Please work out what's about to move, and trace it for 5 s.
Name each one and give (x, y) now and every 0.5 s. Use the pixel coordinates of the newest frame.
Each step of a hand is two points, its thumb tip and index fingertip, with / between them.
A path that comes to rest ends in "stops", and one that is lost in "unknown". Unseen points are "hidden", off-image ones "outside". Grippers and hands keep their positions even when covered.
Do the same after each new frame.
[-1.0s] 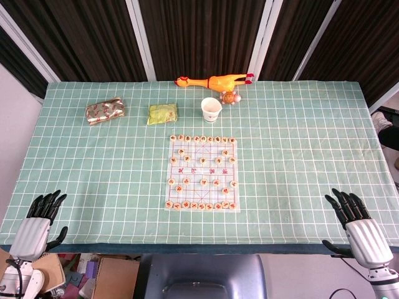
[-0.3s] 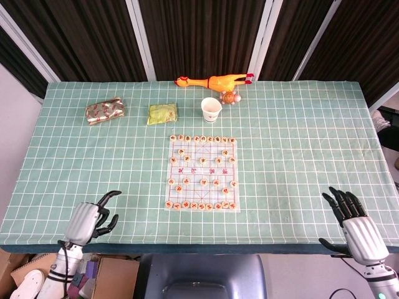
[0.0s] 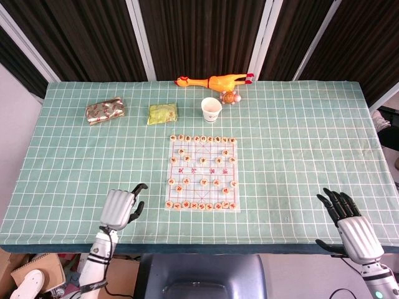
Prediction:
round wooden Chinese chess piece: (179, 188) (179, 188) (179, 188) (179, 188) (179, 188) (181, 189) (188, 189) (194, 191) (198, 190) (202, 191) (203, 190)
left robot hand: (143, 202)/(147, 188) (166, 193)/(170, 180) (177, 197)/(180, 185) (180, 195)/(182, 184) (179, 193)/(181, 184) (181, 193)/(183, 184) (188, 194)/(190, 185) (193, 196)/(195, 186) (197, 195)/(199, 185) (201, 195)/(203, 186) (203, 195)/(206, 183)
right robot hand: (316, 240)/(317, 195) (317, 239)/(319, 193) (319, 238)/(323, 192) (323, 238)/(328, 191) (324, 239)/(329, 192) (324, 239)/(330, 192) (319, 239)/(320, 192) (316, 241)/(316, 194) (321, 239)/(322, 192) (326, 237)/(330, 190) (324, 240)/(327, 192)

